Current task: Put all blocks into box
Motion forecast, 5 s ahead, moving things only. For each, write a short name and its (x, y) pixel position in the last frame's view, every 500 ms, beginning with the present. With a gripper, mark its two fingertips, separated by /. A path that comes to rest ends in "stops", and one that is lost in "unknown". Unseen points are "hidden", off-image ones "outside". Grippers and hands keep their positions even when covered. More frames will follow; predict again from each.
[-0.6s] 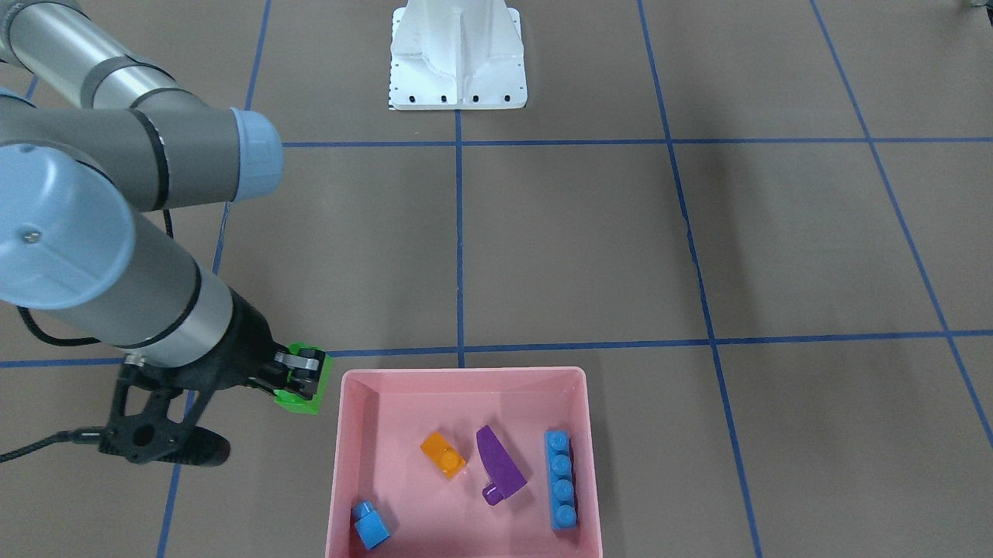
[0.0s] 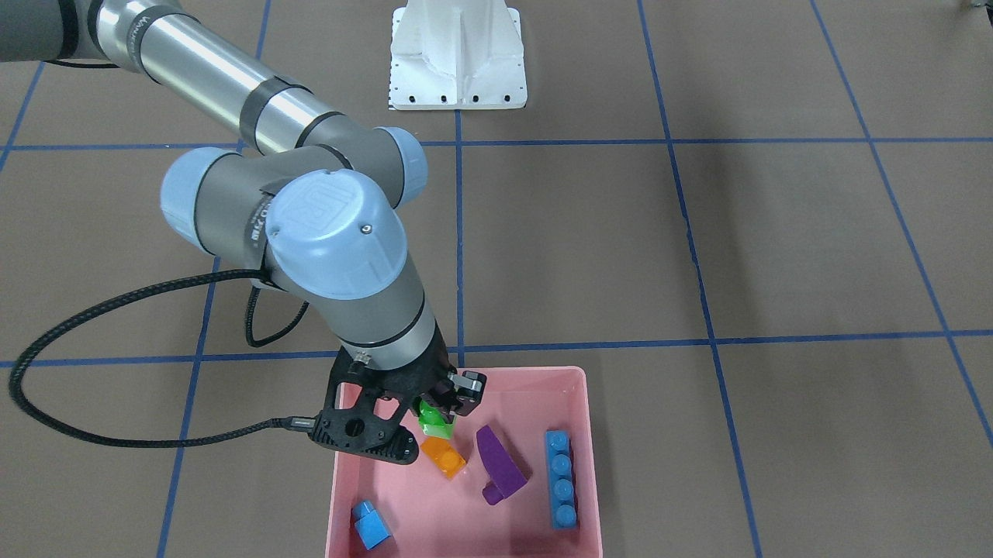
green block: (436, 417) (467, 417) (497, 417) (528, 417) stops
robot's right gripper: (446, 416)/(420, 411) (513, 418)/(488, 414) (530, 415)/(504, 417) (566, 406)/(506, 413) (561, 395)/(486, 402) (437, 382)/(357, 396) (173, 373)/(90, 399) outside outside outside outside

